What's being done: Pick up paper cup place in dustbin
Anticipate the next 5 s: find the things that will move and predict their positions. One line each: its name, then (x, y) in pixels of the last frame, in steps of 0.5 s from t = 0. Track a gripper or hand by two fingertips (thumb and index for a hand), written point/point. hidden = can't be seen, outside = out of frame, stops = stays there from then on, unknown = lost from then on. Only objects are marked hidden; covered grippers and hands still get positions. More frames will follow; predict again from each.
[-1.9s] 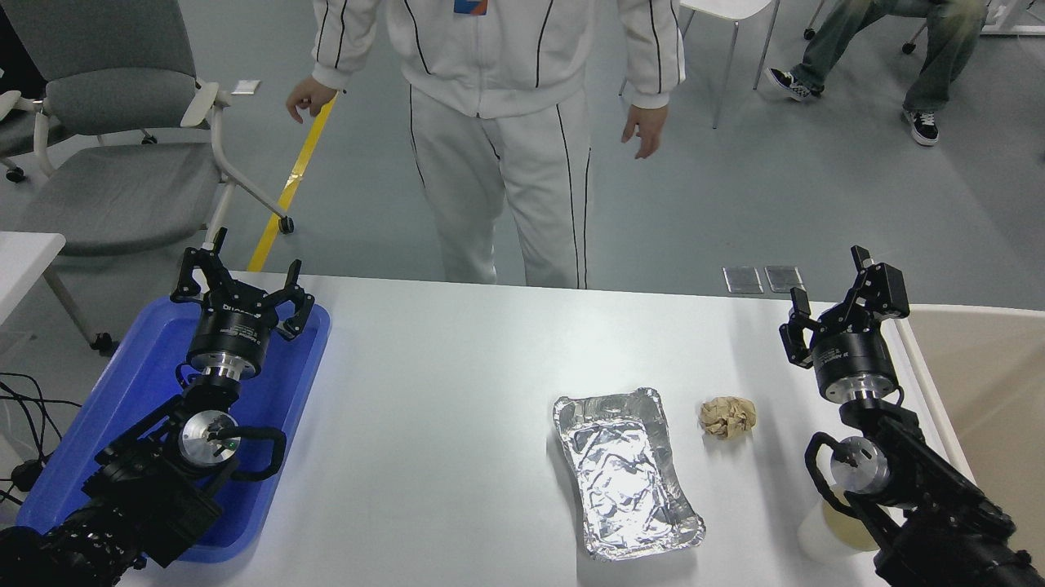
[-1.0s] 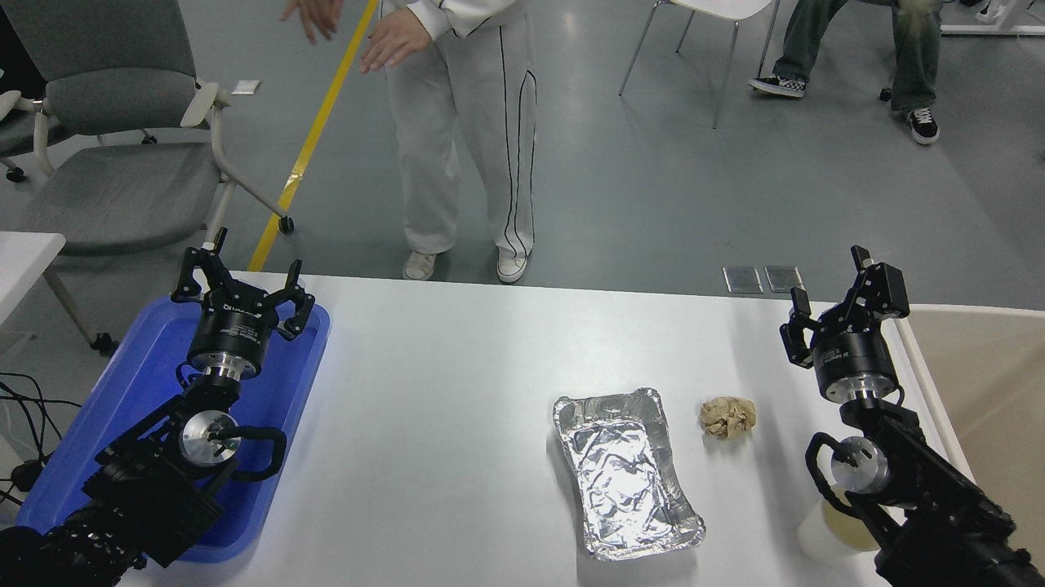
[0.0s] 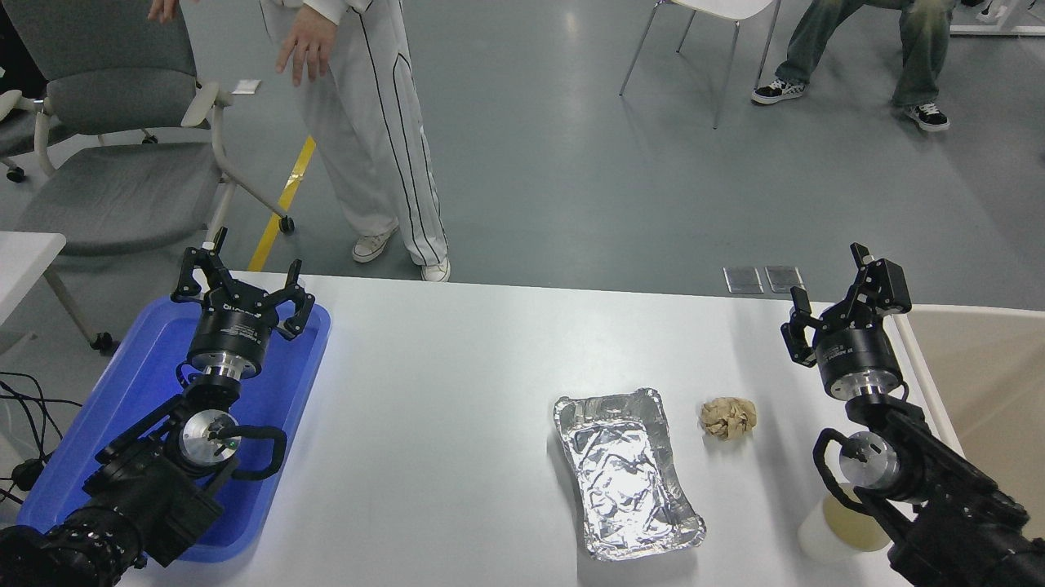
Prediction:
human hand on the left: (170, 16)/(152, 21) (165, 10)/(145, 12) (194, 6)/(177, 9) (212, 3)/(196, 7) outside (277, 27)/(281, 63) (270, 40)/(274, 71) (287, 58)/(291, 81) (268, 52)/(247, 68) (207, 23)/(175, 30) (173, 17)/(146, 22)
human hand on the right: (278, 69)/(296, 85) (283, 69)/(297, 82) (262, 46)/(264, 59) (260, 46)/(259, 63) (280, 65)/(290, 85) (298, 66)/(313, 80) (321, 69)/(331, 83) (326, 63)/(336, 75) (321, 52)/(329, 70) (248, 23)/(246, 39) (192, 14)/(192, 34)
robot's right gripper: (850, 247)/(796, 287) (844, 249)/(796, 293) (829, 242)/(808, 296) (839, 254)/(842, 308) (849, 281)/(879, 329) (859, 325)/(926, 355) (890, 309)/(983, 326) (891, 319)/(991, 325) (899, 329)/(1001, 335) (919, 398)/(1017, 414) (887, 471)/(976, 487)

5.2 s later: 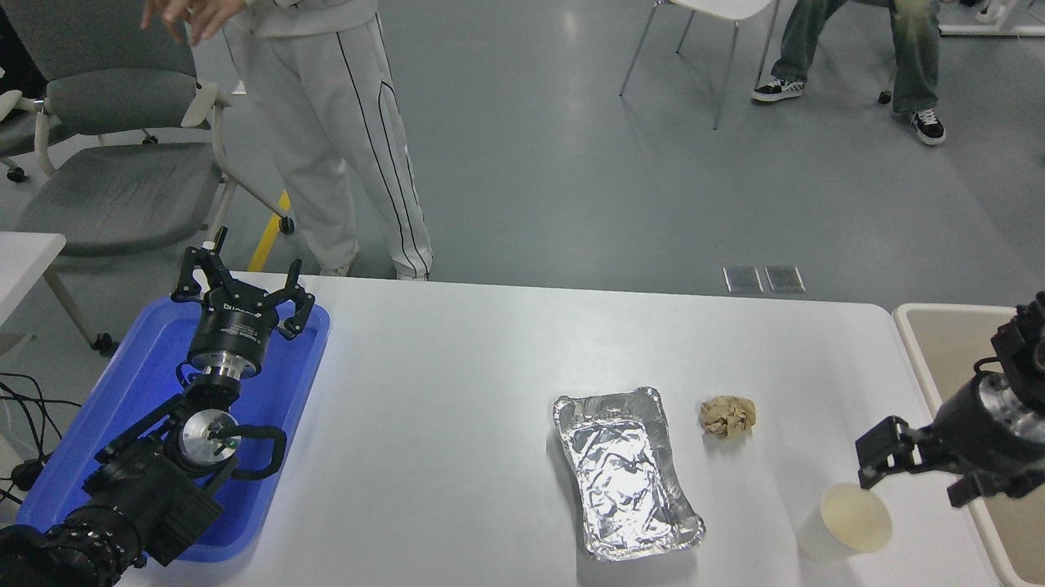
white paper cup: (846, 522) (846, 522) (846, 522) (843, 520) (839, 518) (858, 488) (893, 380) (912, 301) (950, 295) (996, 308) hidden
human hand on the left: (170, 23)/(144, 29) (228, 21)/(232, 51) (225, 63)/(230, 83) (212, 89)/(210, 104) (205, 86)/(194, 102) (197, 80)/(186, 91) (207, 52)/(195, 64) (226, 25)/(216, 37) (224, 16)/(215, 27) (220, 13)/(209, 24) (219, 11)/(206, 21)
human hand on the right: (185, 20)/(191, 44) (234, 32)/(250, 57) (292, 65)/(300, 82) (342, 87)/(350, 103) (360, 81)/(370, 103) (346, 75)/(356, 88) (280, 25)/(282, 34) (266, 0)/(261, 7) outside outside outside
robot's right gripper: (870, 484)/(954, 500) (857, 511)/(931, 524) (869, 526)/(908, 533) (876, 533)/(876, 533) (877, 531)/(877, 531) (897, 497)/(897, 497) (945, 384)/(945, 384) (964, 293)/(964, 293) (1001, 296)/(1001, 296) outside outside

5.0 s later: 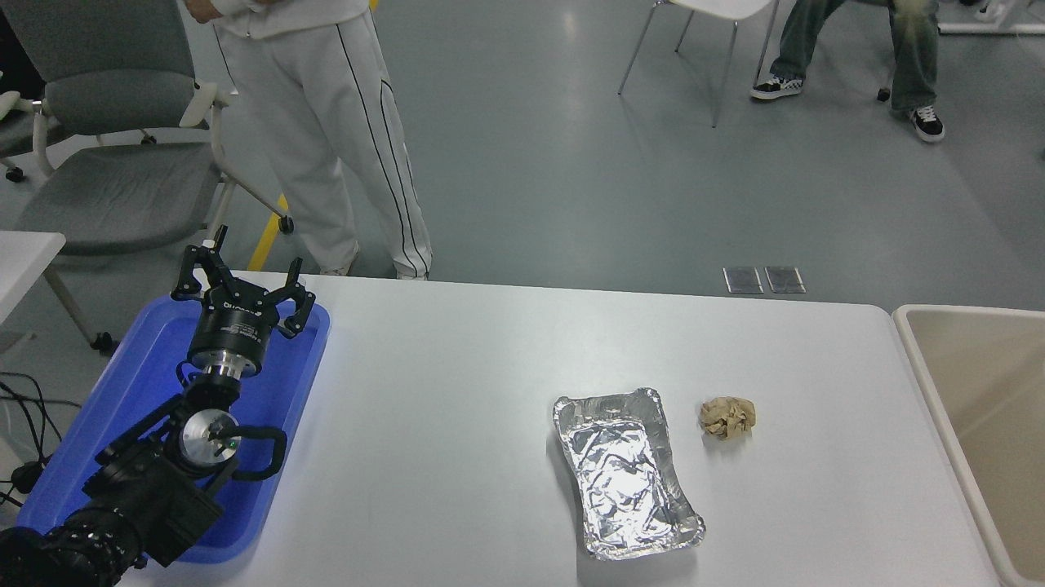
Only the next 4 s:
robot's right gripper: outside outside outside outside outside outside outside (1005, 386)/outside (946, 389)/(1040, 416)

